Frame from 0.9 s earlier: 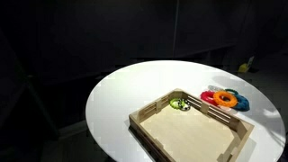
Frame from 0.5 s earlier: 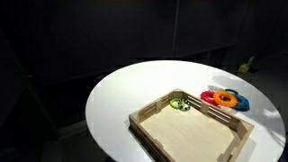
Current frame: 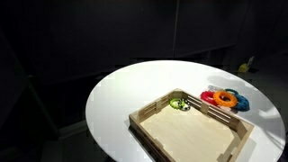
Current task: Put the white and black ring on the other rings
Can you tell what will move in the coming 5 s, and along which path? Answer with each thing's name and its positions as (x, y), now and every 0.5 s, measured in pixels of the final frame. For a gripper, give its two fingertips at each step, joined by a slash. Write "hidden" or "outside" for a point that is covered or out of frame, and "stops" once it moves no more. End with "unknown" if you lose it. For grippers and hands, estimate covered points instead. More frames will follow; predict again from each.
gripper: outside outside/(286, 72) (272, 68)/(257, 71) (247, 73)/(231, 79) (240, 73)/(225, 79) (239, 73)/(224, 79) (225, 73)/(211, 79) (207, 79)/(193, 86) (197, 90)/(183, 99) (197, 92)/(183, 101) (193, 99)/(180, 108)

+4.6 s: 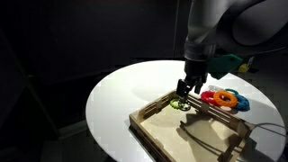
white and black ring: (184, 105) (184, 105) (184, 105) (184, 105) (184, 105) (182, 106) (178, 98) (183, 86) (201, 78) (221, 81) (228, 86)
lime green ring: (177, 104) (177, 104) (177, 104) (177, 104) (176, 104) (171, 104) stops
gripper: (197, 93)/(183, 102) (192, 100)/(179, 109) (191, 100)/(178, 109) (188, 101)/(175, 109) (185, 105)/(176, 112) (180, 107)/(177, 109) (175, 99)/(173, 100) (178, 85)/(176, 86) (196, 78)/(194, 79) (218, 80)/(216, 81) (230, 89)/(225, 91)

